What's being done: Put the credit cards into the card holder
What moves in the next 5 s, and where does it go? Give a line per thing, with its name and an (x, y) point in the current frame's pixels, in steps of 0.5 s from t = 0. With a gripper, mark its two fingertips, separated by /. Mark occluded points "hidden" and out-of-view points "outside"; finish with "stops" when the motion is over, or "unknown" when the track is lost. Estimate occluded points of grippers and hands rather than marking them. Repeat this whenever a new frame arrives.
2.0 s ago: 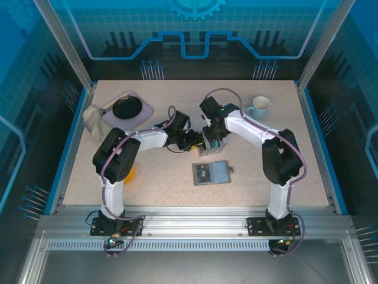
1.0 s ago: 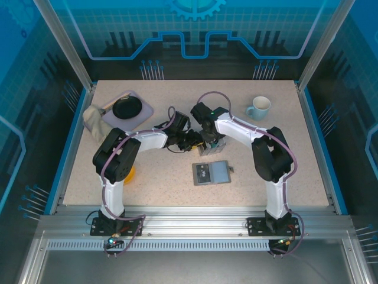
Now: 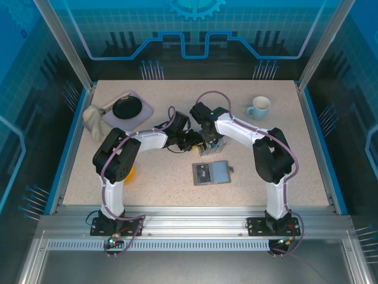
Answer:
green credit card: (211, 140) (211, 136) (214, 134) (215, 132) (213, 134) (209, 144) (208, 168) (206, 173) (205, 172) stops
robot's left gripper: (198, 145)/(201, 143) (198, 145)/(201, 143) (195, 139)/(203, 133) (204, 137)/(209, 131) (209, 133)/(210, 132) (205, 144)/(205, 143) (206, 166)/(206, 166) (203, 172)/(203, 172) (206, 171)/(206, 171) (204, 167)/(204, 167) (200, 171)/(200, 171)
robot's right gripper: (214, 137)/(217, 135) (213, 133)/(213, 133) (226, 129)/(226, 129) (221, 132)/(221, 132) (220, 133)/(220, 133) (222, 149)/(230, 153) (223, 169)/(234, 169) (226, 172)/(233, 172) (228, 172)/(230, 172) stops

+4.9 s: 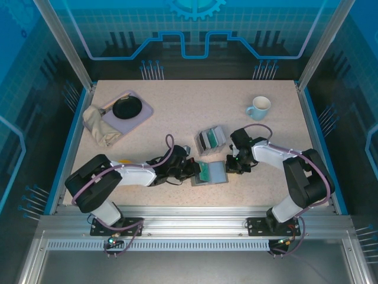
green credit card: (203, 172) (206, 171) (207, 172) (209, 172) (213, 172) stops
robot's left gripper: (200, 170)/(200, 170) (203, 170)/(203, 170) (204, 171)/(204, 171) (205, 173)/(205, 172) (209, 172)/(210, 171) (209, 173)/(211, 172) (208, 174)/(208, 174) (211, 173)/(211, 173) (211, 174)/(213, 173) (204, 176)/(209, 174) (200, 167)/(208, 165)
robot's right gripper: (228, 172)/(230, 172) (228, 172)/(230, 172) (228, 172)/(230, 172) (228, 172)/(230, 172) (228, 172)/(230, 172) (228, 172)/(230, 172) (228, 172)/(229, 172) (228, 172)/(229, 172) (228, 172)/(229, 172) (228, 172)/(230, 172) (222, 155)/(231, 156)

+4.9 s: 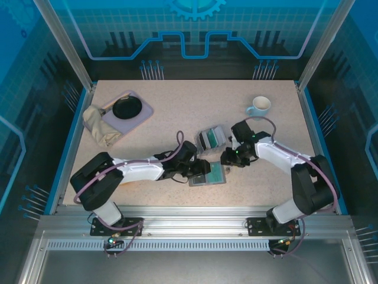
white card with black stripe: (219, 136) (219, 136) (219, 136) (219, 136) (219, 136) (219, 136) (219, 136) (219, 136) (220, 135) (221, 134) (223, 147)
robot's left gripper: (202, 172)/(209, 170) (189, 146)/(198, 141) (193, 149)/(201, 144) (195, 148)/(202, 143) (196, 148)/(202, 143) (196, 147)/(202, 143) (196, 147)/(202, 143) (196, 147)/(202, 143) (196, 147)/(202, 143) (195, 148)/(202, 144) (190, 150)/(198, 145)
robot's right gripper: (223, 163)/(231, 165) (222, 137)/(234, 137) (221, 137)/(233, 136) (220, 137)/(232, 134) (220, 136)/(231, 133) (221, 135)/(229, 133) (221, 134)/(229, 131) (222, 133)/(226, 132) (223, 132)/(225, 131) (222, 127)/(222, 127) (227, 148)/(227, 148)

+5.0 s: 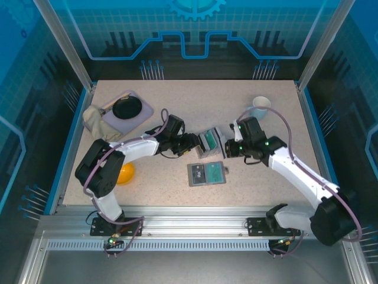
green credit card: (214, 173) (214, 173) (214, 173) (214, 173) (214, 173) (213, 172) (208, 171) (201, 173) stops
white card with black stripe: (223, 147) (219, 166) (222, 167) (224, 168) (224, 169) (223, 168) (217, 167) (210, 168) (209, 167) (210, 169) (211, 171)
robot's left gripper: (190, 150)/(198, 145) (185, 168)/(194, 164) (186, 172)/(194, 168) (187, 175)/(194, 172) (187, 175)/(193, 172) (187, 175)/(192, 173) (187, 175)/(192, 173) (187, 175)/(192, 173) (183, 173)/(190, 170) (185, 174)/(192, 171) (186, 174)/(190, 172)
robot's right gripper: (227, 148)/(227, 147) (221, 165)/(221, 165) (224, 169)/(225, 169) (225, 168)/(226, 168) (226, 169)/(226, 169) (224, 169)/(224, 169) (218, 167)/(218, 167) (212, 169)/(212, 169) (211, 167)/(211, 167) (213, 170)/(213, 170) (212, 171)/(212, 171)

